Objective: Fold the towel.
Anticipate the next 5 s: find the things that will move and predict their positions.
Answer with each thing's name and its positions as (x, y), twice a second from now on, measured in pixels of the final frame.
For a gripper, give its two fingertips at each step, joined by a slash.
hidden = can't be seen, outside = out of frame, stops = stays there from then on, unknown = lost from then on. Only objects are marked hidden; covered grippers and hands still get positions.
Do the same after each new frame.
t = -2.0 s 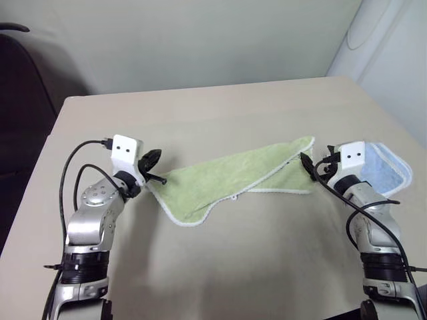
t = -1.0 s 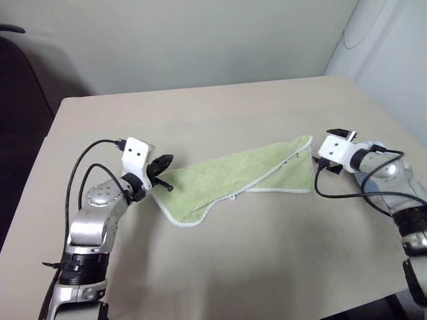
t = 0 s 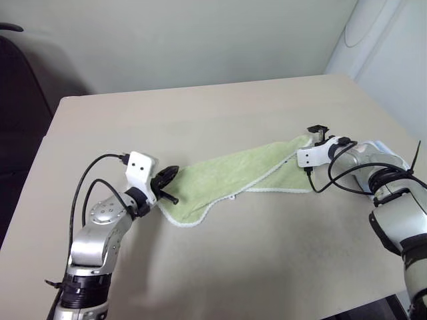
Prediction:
left gripper: (177, 166)/(179, 168) (177, 167)/(179, 169) (170, 170)/(172, 172) (172, 172)/(173, 174) (177, 173)/(178, 175) (179, 173)/(180, 175) (179, 174)/(181, 176) (180, 181)/(180, 190) (181, 199)/(179, 224) (195, 207)/(192, 237) (191, 215)/(193, 219)
right gripper: (300, 150)/(308, 129) (301, 145)/(302, 141) (305, 153)/(306, 150) (311, 167)/(312, 159) (318, 168)/(320, 147) (317, 169)/(319, 146) (316, 167)/(318, 153) (315, 163)/(315, 160) (311, 162)/(311, 159) stops

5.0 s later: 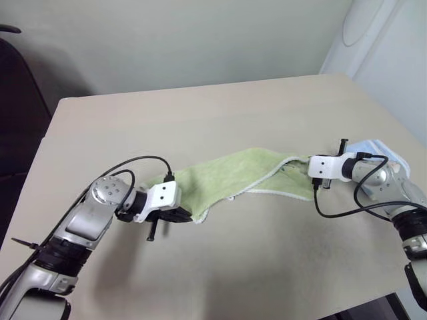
green towel: (232, 180) (230, 155) (233, 109) (236, 161) (224, 169) (223, 171) (222, 171) (217, 171) (219, 171) (220, 171) (256, 167)
left gripper: (191, 215)/(193, 219) (178, 110)/(179, 113) (153, 96)/(153, 99) (149, 173)/(150, 175) (141, 172)/(143, 175) (133, 173)/(154, 179) (129, 152)/(152, 162) (141, 149)/(163, 164) (170, 161)/(187, 181) (175, 173)/(191, 194) (176, 177)/(192, 197)
right gripper: (309, 162)/(310, 159) (325, 122)/(326, 119) (342, 108)/(343, 105) (335, 167)/(336, 163) (307, 141)/(308, 137) (311, 145)/(313, 122) (320, 139)/(339, 141) (297, 154)/(304, 164) (285, 157)/(292, 177) (288, 157)/(292, 172) (334, 149)/(337, 155)

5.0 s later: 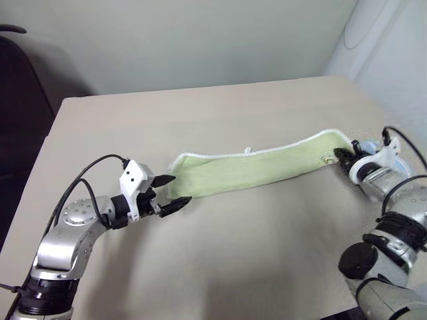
green towel: (256, 167) (241, 172) (239, 173) (238, 173) (237, 173) (236, 172) (237, 173) (242, 174) (243, 171) (236, 163) (270, 163)
left gripper: (176, 177)/(192, 197) (179, 177)/(196, 196) (170, 178)/(189, 192) (168, 180)/(187, 191) (167, 184)/(186, 196) (166, 196)/(184, 204) (171, 203)/(185, 200) (188, 197)/(198, 186) (189, 181)/(196, 168) (176, 146)/(177, 143) (296, 153)/(297, 151)
right gripper: (334, 149)/(337, 155) (291, 149)/(296, 146) (274, 159)/(283, 149) (296, 161)/(315, 159) (292, 157)/(302, 151) (265, 148)/(269, 146) (259, 156)/(263, 155) (257, 153)/(260, 152) (270, 148)/(273, 147) (301, 145)/(304, 143) (320, 138)/(322, 137)

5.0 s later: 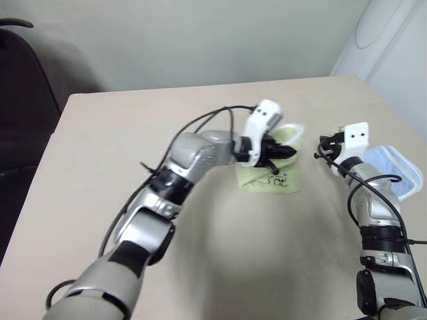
green towel: (270, 163) (272, 171) (273, 171) (274, 171) (277, 171) (287, 173) (294, 175) (244, 159) (96, 150) (83, 165) (79, 175)
left gripper: (296, 153)/(297, 151) (302, 161)/(308, 158) (278, 164)/(283, 161) (254, 168)/(258, 164) (241, 170)/(245, 167) (263, 178)/(267, 175) (281, 184)/(283, 182) (234, 161)/(235, 158) (95, 162)/(93, 159) (90, 181)/(89, 177) (88, 199)/(89, 194)
right gripper: (320, 138)/(322, 137) (337, 145)/(340, 144) (324, 145)/(327, 143) (311, 144)/(314, 142) (303, 142)/(306, 140) (308, 135)/(310, 133) (312, 129)/(315, 127) (314, 128)/(317, 126) (314, 128)/(316, 127) (300, 129)/(303, 127) (283, 133)/(286, 132)

